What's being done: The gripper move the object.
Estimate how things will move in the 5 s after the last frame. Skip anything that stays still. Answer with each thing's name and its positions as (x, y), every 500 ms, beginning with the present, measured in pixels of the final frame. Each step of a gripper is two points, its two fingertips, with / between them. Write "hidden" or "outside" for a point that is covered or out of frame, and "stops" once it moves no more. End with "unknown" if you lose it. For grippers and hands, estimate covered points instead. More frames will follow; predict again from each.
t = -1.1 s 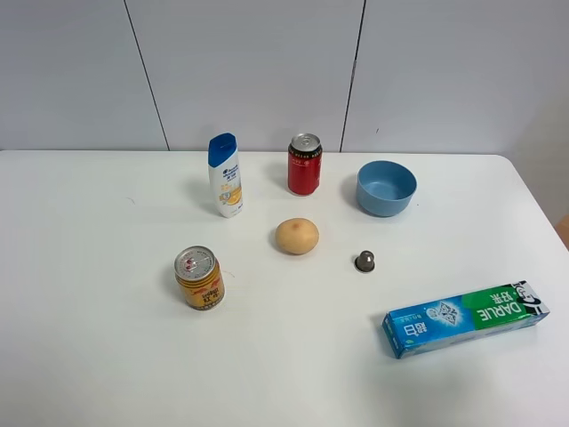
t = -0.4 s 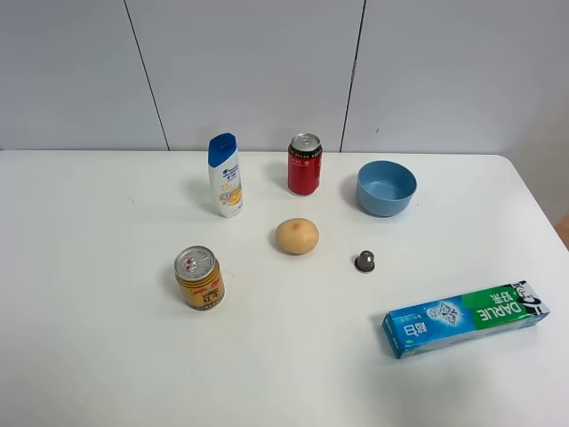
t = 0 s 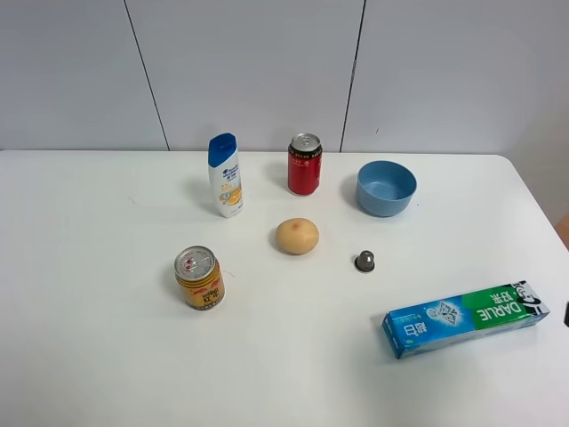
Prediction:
tan potato: (297, 236) (297, 236) (297, 236) (297, 236) (297, 231) (298, 224) (307, 213) (361, 189) (416, 165) (409, 167) (399, 172)
black robot gripper: outside (460, 153)/(455, 138) (359, 204)/(351, 194) (312, 238)/(315, 219) (291, 247)/(300, 225) (291, 236)/(300, 214) (299, 221)/(309, 201) (352, 193)/(361, 176) (406, 165)/(413, 150) (397, 171)/(406, 155) (386, 179)/(396, 162)

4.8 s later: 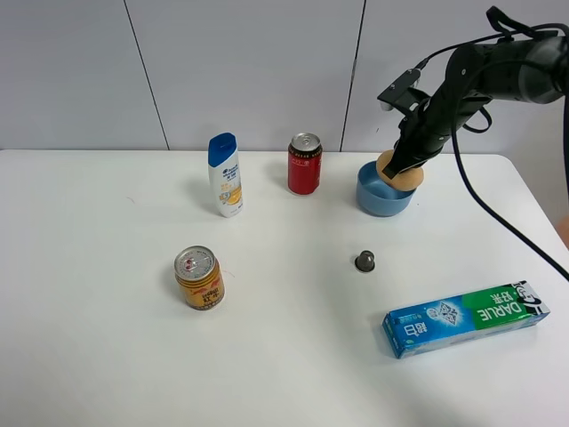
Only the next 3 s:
tan potato: (400, 170) (396, 176) (382, 183) stops
black robot gripper: (388, 177)/(397, 160) (383, 183)/(392, 166) (379, 180)/(386, 166) (404, 104)/(399, 93) outside outside outside

